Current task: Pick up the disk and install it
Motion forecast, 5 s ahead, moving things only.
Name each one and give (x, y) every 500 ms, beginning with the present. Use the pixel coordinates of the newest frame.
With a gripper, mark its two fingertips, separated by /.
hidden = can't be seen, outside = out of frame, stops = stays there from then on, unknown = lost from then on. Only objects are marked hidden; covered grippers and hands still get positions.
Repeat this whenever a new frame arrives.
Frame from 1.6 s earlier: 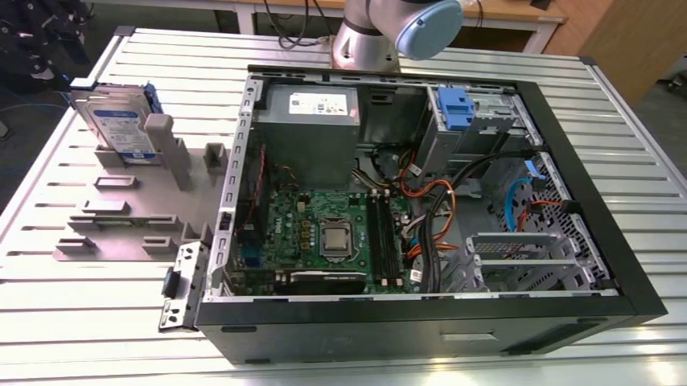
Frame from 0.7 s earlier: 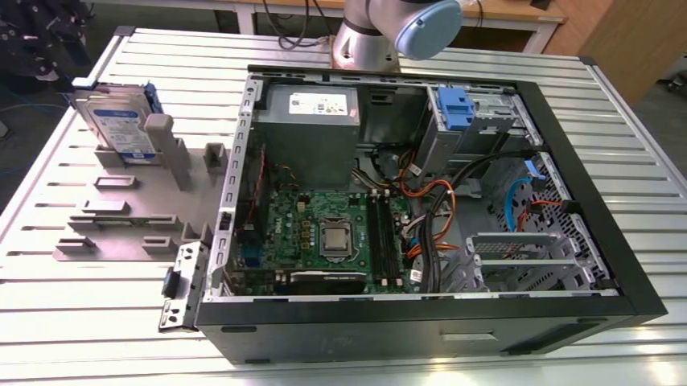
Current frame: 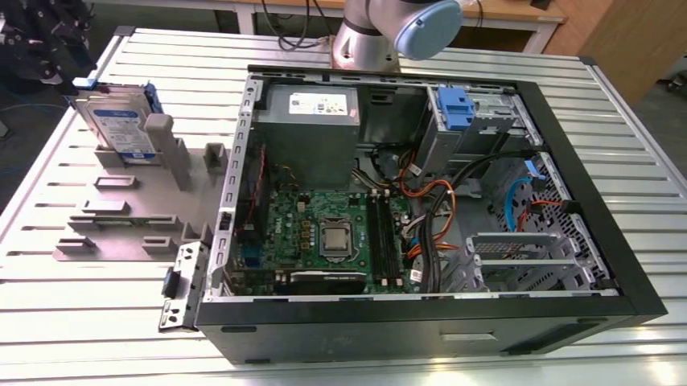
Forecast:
gripper: (92, 70)/(74, 95) (91, 72)/(74, 96) (93, 75)/(76, 99) (96, 79)/(80, 103) (98, 83)/(83, 107) (100, 87)/(86, 111) (102, 89)/(87, 113) stops

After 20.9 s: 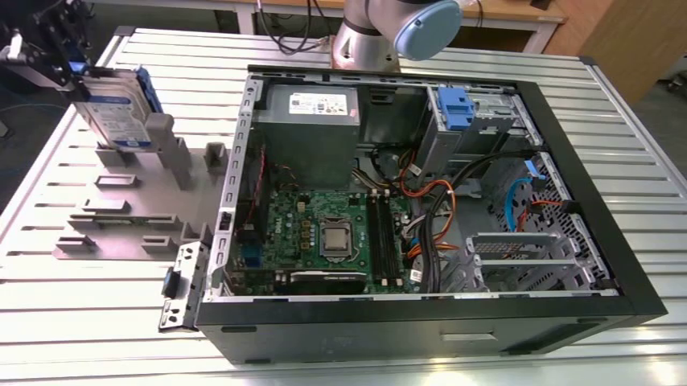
hard disk in blue caddy: (117, 109) (116, 108) (115, 106) (115, 104) (114, 102) (113, 100) (113, 98) (112, 96) (111, 95) stops
gripper: (92, 87)/(84, 100) (91, 85)/(83, 99) (89, 82)/(81, 95) (88, 80)/(80, 93) (87, 78)/(78, 91) (86, 76)/(77, 89) (84, 74)/(76, 87) (83, 72)/(74, 85) (82, 70)/(73, 83) stops

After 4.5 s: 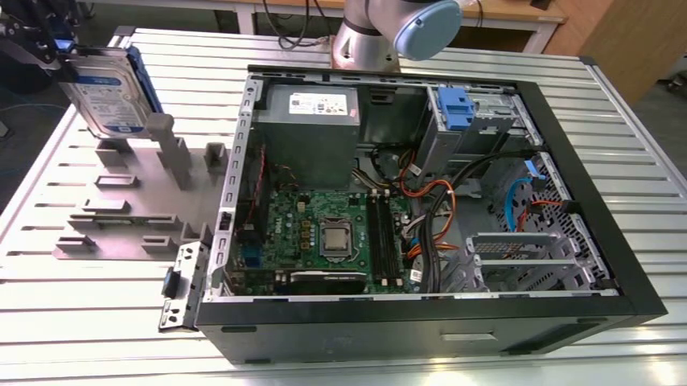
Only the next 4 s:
hard disk in blue caddy: (111, 92) (110, 90) (109, 88) (108, 87) (108, 85) (107, 84) (107, 82) stops
gripper: (81, 68)/(72, 81) (79, 65)/(70, 79) (78, 63)/(69, 77) (77, 62)/(68, 75) (76, 60)/(67, 73) (75, 58)/(65, 71) (74, 56)/(64, 69) stops

